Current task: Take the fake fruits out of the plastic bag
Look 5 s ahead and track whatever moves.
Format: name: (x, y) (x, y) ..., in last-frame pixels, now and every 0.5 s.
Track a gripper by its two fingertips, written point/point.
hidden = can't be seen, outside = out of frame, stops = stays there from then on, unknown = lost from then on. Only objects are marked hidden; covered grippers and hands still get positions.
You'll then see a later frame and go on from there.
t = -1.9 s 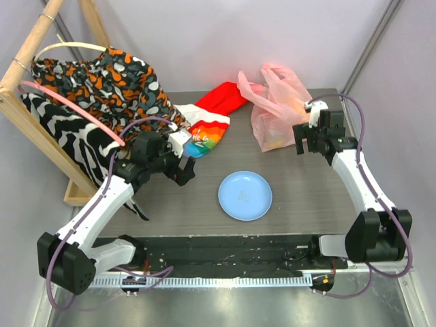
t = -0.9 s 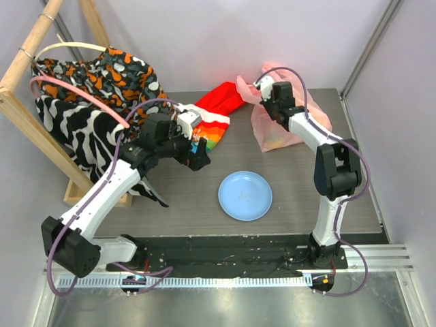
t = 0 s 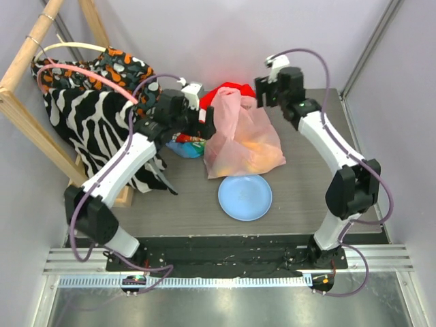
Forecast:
pink plastic bag: (242, 138) (242, 141) (242, 143) (242, 142) (254, 110) (267, 76) (254, 128) (252, 136) (252, 136) (253, 132) (255, 128)
zebra-print garment on pink hanger: (97, 131) (103, 122) (102, 121) (101, 121) stops
robot's left gripper: (193, 124)/(215, 130) (207, 96)/(229, 97) (211, 96)/(232, 98) (217, 104)/(228, 106) (228, 77)/(229, 77) (232, 69)/(232, 69) (213, 147)/(222, 152) (217, 124)/(233, 132) (207, 142)/(228, 147) (222, 148)/(222, 148) (226, 127)/(226, 127)
robot's right gripper: (255, 97)/(273, 92) (244, 108)/(260, 104) (233, 111)/(247, 107) (233, 113)/(239, 110) (285, 72)/(285, 72) (310, 66)/(310, 66) (295, 148)/(307, 147) (264, 130)/(271, 126) (260, 144)/(266, 142) (272, 137)/(284, 138) (268, 116)/(280, 114)

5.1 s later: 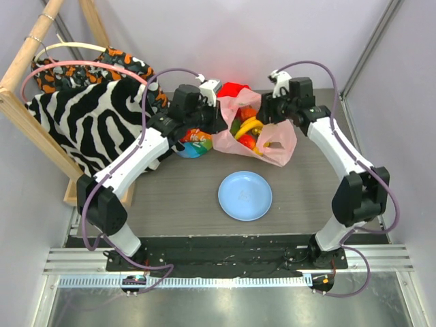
pink plastic bag: (255, 127) (253, 131) (254, 131) (253, 129) (251, 135) (249, 139) (251, 141) (253, 143) (251, 144) (251, 144) (256, 141)
large yellow banana bunch: (250, 127) (249, 127) (252, 128) (253, 128) (251, 133) (252, 151) (250, 165) (250, 178) (252, 188) (247, 176) (241, 150)
round red-orange fruit: (247, 142) (247, 143) (245, 146) (245, 146) hidden (238, 147) (235, 147) (232, 147) (232, 148) (232, 146) hidden
oblong yellow fruit: (260, 147) (259, 150) (260, 148) (260, 147) (259, 154) (256, 157) (252, 157) (248, 156) (245, 158) hidden hidden
green fruit: (236, 127) (237, 127) hidden hidden (238, 134) (239, 136) (239, 137) (240, 138) hidden hidden hidden
robot's right gripper: (257, 117)/(267, 114) (256, 135)/(265, 132) (270, 133)/(280, 131) (271, 130)/(274, 129) (270, 136)/(272, 135) (267, 154)/(274, 149) (258, 142)/(263, 133) (259, 166)/(259, 153) (268, 191)/(263, 174) (257, 174)/(256, 172) (245, 156)/(245, 152)

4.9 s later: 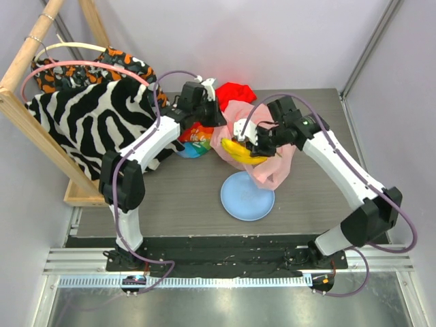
pink plastic bag: (255, 142) (259, 140) (254, 138) (251, 138) (251, 138) (251, 138) (252, 136) (251, 134) stops
large yellow banana bunch: (244, 153) (234, 145) (239, 180) (240, 197) (238, 200) stops
small yellow banana bunch: hidden hidden hidden hidden hidden hidden hidden hidden (260, 121) (247, 167) (240, 187)
oblong yellow fruit: hidden (264, 142) hidden hidden (260, 141) (257, 150) stops
robot's left gripper: (226, 122)/(226, 122) (223, 112)/(223, 112) (220, 111)/(220, 111) (219, 110)/(219, 110) (217, 115)/(217, 115) (217, 118)/(217, 118) (216, 124)/(216, 124) (223, 134)/(223, 134) (224, 132)/(224, 132) (223, 122)/(223, 122) (220, 131)/(220, 131)
robot's right gripper: (251, 154)/(251, 151) (231, 146)/(232, 144) (230, 185)/(233, 184) (239, 193)/(242, 192) (228, 195)/(235, 195) (228, 169)/(238, 165) (256, 152)/(264, 147) (256, 140)/(266, 134) (256, 125)/(258, 123) (250, 168)/(250, 166) (244, 201)/(243, 198)

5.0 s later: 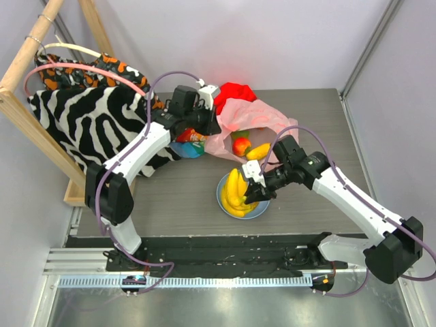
large yellow banana bunch: (236, 198) (238, 199) (238, 199) (238, 198) (238, 199) (238, 199) (238, 198) (242, 195) (243, 194) stops
small yellow banana bunch: (239, 187) (247, 185) (249, 183) (250, 181) (253, 186) (256, 189) (256, 190) (261, 187) (262, 186) stops
blue plate: (243, 194) (243, 194) (243, 194) (243, 194) (243, 194) (243, 194) (244, 193) (249, 191) (250, 190) stops
robot's left gripper: (220, 130)/(220, 130) (219, 133)/(219, 133) (223, 131)/(223, 132) (226, 127)/(226, 127) (226, 121)/(226, 121) (224, 118)/(224, 118) (223, 118)/(223, 118) stops
robot's right gripper: (244, 201)/(243, 198) (253, 199)/(252, 197) (268, 191)/(266, 189) (277, 199)/(259, 186) (259, 190)/(253, 171) (242, 195)/(248, 179) (247, 197)/(256, 181) (256, 188)/(259, 183) (250, 191)/(260, 179) (257, 190)/(264, 181) (259, 187)/(263, 181)

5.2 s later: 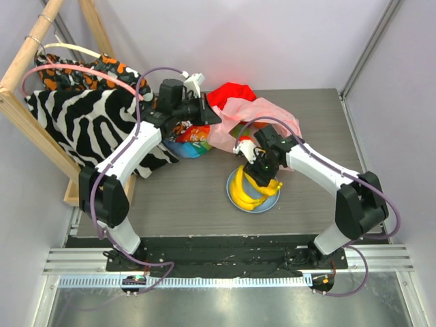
large yellow banana bunch: (245, 191) (245, 191) (245, 191) (246, 192) (242, 197) (241, 201) (242, 199) stops
small yellow banana bunch: (263, 183) (261, 181) (260, 176) (261, 166) (251, 185) (250, 188) (255, 190) (254, 191) (251, 186) (249, 179) (253, 178)
blue plate: (253, 189) (253, 189) (254, 189) (254, 189) (251, 191) (247, 196) stops
robot's left gripper: (220, 120)/(220, 120) (220, 120)/(220, 120) (219, 120)/(219, 120) (217, 125)/(217, 125) (216, 127)/(216, 127) (217, 129)/(217, 129) (218, 127)/(218, 127) stops
robot's right gripper: (259, 185)/(264, 175) (274, 206)/(270, 191) (277, 195)/(275, 189) (275, 183)/(275, 181) (263, 199)/(263, 197) (260, 206)/(259, 198) (259, 197)/(261, 182) (248, 194)/(258, 185) (242, 190)/(246, 187) (242, 181)/(247, 177) (247, 182)/(252, 177)

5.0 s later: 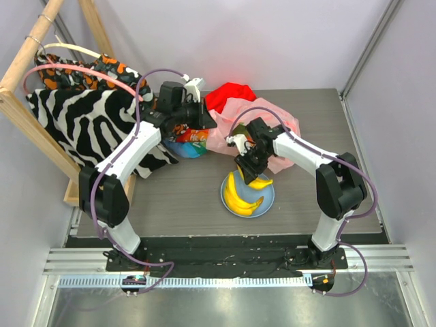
pink plastic bag: (255, 133) (255, 134) (255, 134) (256, 134) (256, 132) (257, 129) (254, 128) (255, 126) (256, 125) (258, 122) (256, 134)
small yellow banana bunch: (253, 178) (249, 181) (252, 184) (253, 161) (258, 142) (274, 140) (273, 132) (273, 127) (273, 123) (273, 120) (276, 146)
small orange pumpkin: hidden hidden hidden hidden hidden hidden (260, 119) (261, 116) (263, 112) (261, 110) (257, 154)
oblong yellow fruit: hidden hidden hidden hidden hidden (266, 144) (262, 137) (261, 135) (260, 133) (260, 132) hidden
dark red fruit: hidden hidden hidden hidden hidden (248, 121) (247, 120) (248, 119) (248, 118) (250, 119) (258, 123)
robot's right gripper: (247, 182)/(252, 177) (244, 185)/(248, 181) (246, 189)/(250, 184) (247, 166)/(249, 160) (255, 152)/(258, 147) (274, 147)/(279, 140) (260, 131)/(275, 118) (253, 123)/(269, 113) (254, 114)/(265, 109) (257, 107)/(269, 101) (252, 163)/(259, 159)

